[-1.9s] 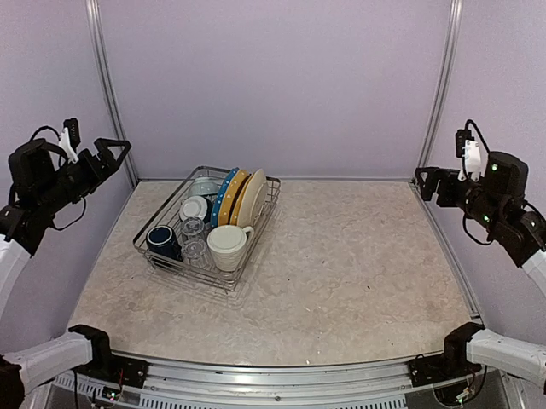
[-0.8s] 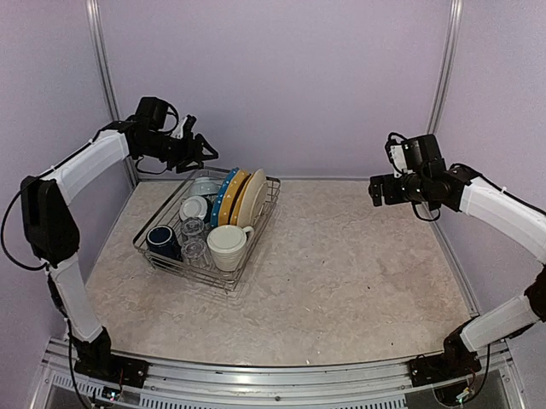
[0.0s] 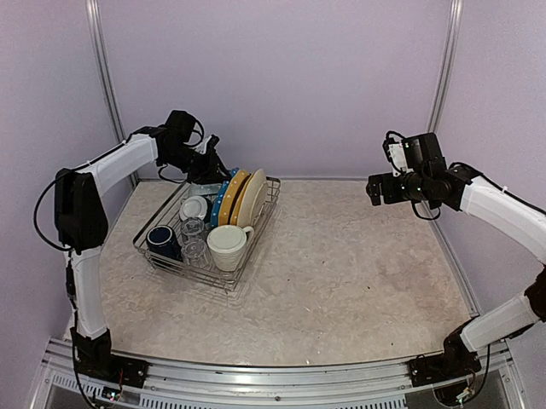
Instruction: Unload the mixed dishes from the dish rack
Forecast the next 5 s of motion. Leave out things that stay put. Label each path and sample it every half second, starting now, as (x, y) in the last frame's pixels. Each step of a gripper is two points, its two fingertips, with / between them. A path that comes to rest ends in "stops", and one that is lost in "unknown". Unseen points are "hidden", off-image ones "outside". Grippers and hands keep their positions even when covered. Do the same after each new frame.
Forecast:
blue dotted plate: (225, 199) (225, 199) (224, 198) (221, 197) (218, 196) (215, 188) (208, 157) (266, 154) (310, 164) (316, 172) (312, 180)
robot's left gripper: (226, 181)/(230, 178) (221, 186)/(233, 182) (224, 182)/(230, 182) (220, 186)/(230, 186) (218, 195)/(224, 196) (217, 188)/(223, 189) (208, 152)/(214, 153) (271, 177)/(275, 184) (301, 175)/(303, 183) (306, 182)/(308, 190) (297, 189)/(300, 205)
robot's right gripper: (367, 190)/(399, 185) (365, 191)/(397, 186) (364, 192)/(396, 188) (363, 195)/(395, 191) (362, 196)/(393, 192) (361, 195)/(392, 192) (354, 193)/(385, 193) (342, 158)/(364, 174) (353, 145)/(365, 172) (329, 153)/(340, 177) (325, 179)/(327, 186)

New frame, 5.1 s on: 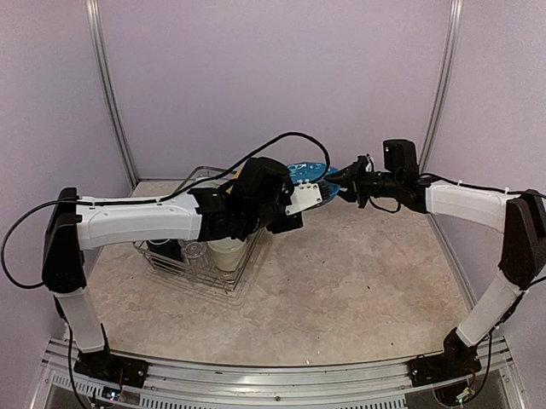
blue dotted plate: (311, 183) (341, 201) (344, 223) (343, 238) stops
yellow dotted plate: (234, 200) (234, 200) (234, 200) (234, 200) (234, 200) (230, 199) (229, 197) (224, 175) (260, 161) (290, 170) (314, 176)
robot's left gripper: (288, 180)/(299, 212) (201, 143)/(229, 148) (205, 179)/(225, 173) (221, 191)/(238, 189) (229, 198)/(242, 198) (231, 194)/(237, 194) (230, 193)/(235, 194) (221, 165)/(227, 166) (255, 163)/(261, 169) (290, 184)/(293, 192) (307, 187)/(309, 195)
robot's right gripper: (327, 178)/(328, 185) (361, 190)/(364, 195) (363, 220)/(366, 223) (358, 228)/(368, 235) (360, 204)/(385, 208) (368, 186)/(394, 190) (366, 186)/(391, 192) (361, 182)/(385, 191) (337, 159)/(353, 179) (332, 135)/(345, 160) (327, 155)/(340, 181)

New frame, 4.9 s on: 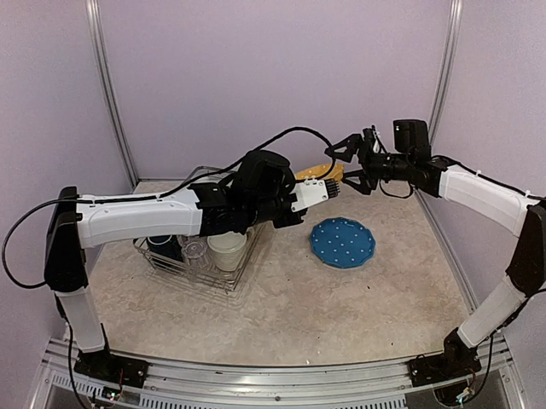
yellow dotted plate: (313, 176) (321, 175) (320, 182) (340, 200) (345, 225) (344, 233) (347, 238) stops
robot's left gripper: (305, 190)/(307, 198) (313, 190)/(315, 198) (309, 181)/(318, 209) (238, 129)/(267, 144) (201, 178)/(219, 167) (213, 190)/(226, 181) (224, 203)/(237, 196) (232, 203)/(244, 197) (236, 193)/(251, 191) (237, 188)/(250, 188) (228, 194)/(240, 193)
robot's right gripper: (326, 152)/(340, 178) (331, 165)/(333, 178) (334, 174)/(334, 182) (367, 189)/(368, 195) (359, 222)/(361, 227) (358, 225)/(366, 236) (367, 220)/(388, 229) (373, 212)/(395, 220) (372, 209)/(395, 217) stops

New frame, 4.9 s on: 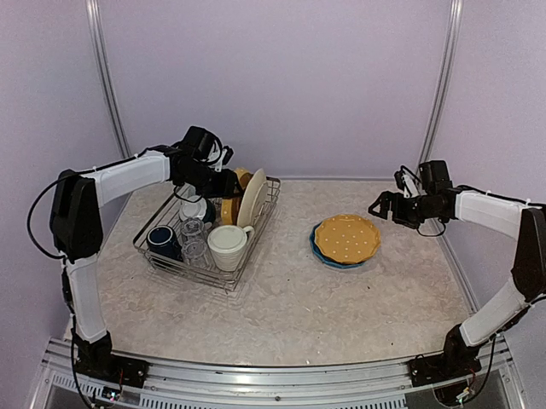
yellow dotted plate: (236, 199) (236, 199) (234, 194) (228, 174) (255, 152) (306, 144) (320, 166) (321, 167) (335, 178) (343, 206) (347, 223)
robot's left gripper: (227, 194)/(242, 194) (234, 194)/(239, 194) (235, 191)/(240, 191) (227, 168)/(232, 168) (254, 154)/(260, 158) (300, 158)/(303, 166) (315, 183)/(317, 190) (320, 185)/(321, 192) (298, 162)/(317, 201) (209, 144)/(235, 142) (221, 177)/(238, 163)
robot's right gripper: (369, 210)/(392, 218) (366, 210)/(389, 218) (364, 202)/(387, 210) (369, 189)/(394, 197) (354, 176)/(377, 185) (352, 135)/(369, 153) (339, 152)/(350, 169) (337, 165)/(340, 172) (348, 174)/(350, 179) (359, 202)/(363, 206) (364, 218)/(368, 221)

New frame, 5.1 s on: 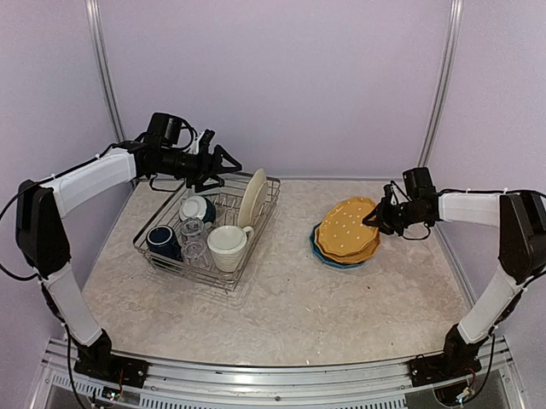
cream plate with bird pattern: (253, 200) (253, 200) (253, 200) (253, 200) (253, 199) (253, 195) (267, 183) hidden (302, 183) (315, 196) (340, 219)
robot's left gripper: (224, 182)/(240, 168) (235, 186)/(245, 176) (244, 191)/(254, 183) (250, 195)/(259, 190) (254, 194)/(256, 194) (255, 186)/(256, 186) (270, 181)/(271, 181) (294, 183)/(295, 185) (310, 202)/(311, 204) (299, 186)/(316, 215) (209, 149)/(241, 154)
robot's right gripper: (364, 221)/(368, 224) (358, 224)/(362, 227) (362, 222)/(381, 230) (366, 204)/(389, 210) (355, 197)/(379, 202) (354, 195)/(379, 201) (348, 183)/(373, 192) (340, 152)/(359, 169) (323, 175)/(334, 183) (332, 185)/(333, 186) (359, 207)/(360, 208)

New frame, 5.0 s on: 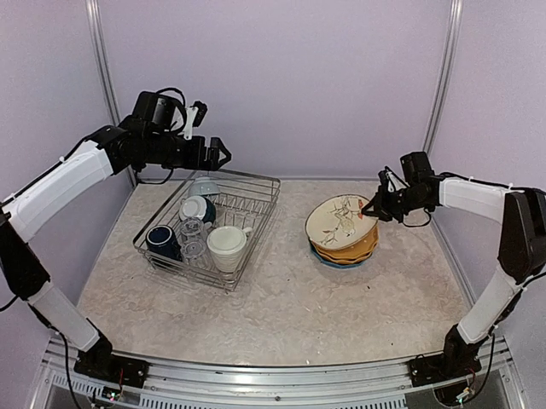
cream plate with bird pattern: (342, 222) (349, 230) (347, 232) stops
clear drinking glass: (194, 233) (194, 233) (194, 233) (194, 233) (194, 233) (194, 233) (191, 223) (196, 191) (237, 170) (264, 164) (288, 164)
robot's left gripper: (199, 157)/(230, 158) (173, 190)/(201, 180) (165, 200)/(194, 190) (165, 214)/(194, 205) (177, 223)/(209, 219) (179, 230)/(207, 230) (184, 230)/(205, 231) (174, 183)/(195, 176) (233, 168)/(239, 151) (268, 173)/(271, 155) (262, 175)/(267, 150)
robot's right gripper: (364, 211)/(365, 212) (370, 218)/(371, 219) (367, 216)/(377, 220) (368, 210)/(390, 213) (378, 207)/(405, 207) (379, 207)/(406, 207) (377, 205)/(404, 207) (351, 201)/(376, 202) (293, 165)/(305, 171) (287, 159)/(289, 161) (304, 159)/(304, 160)

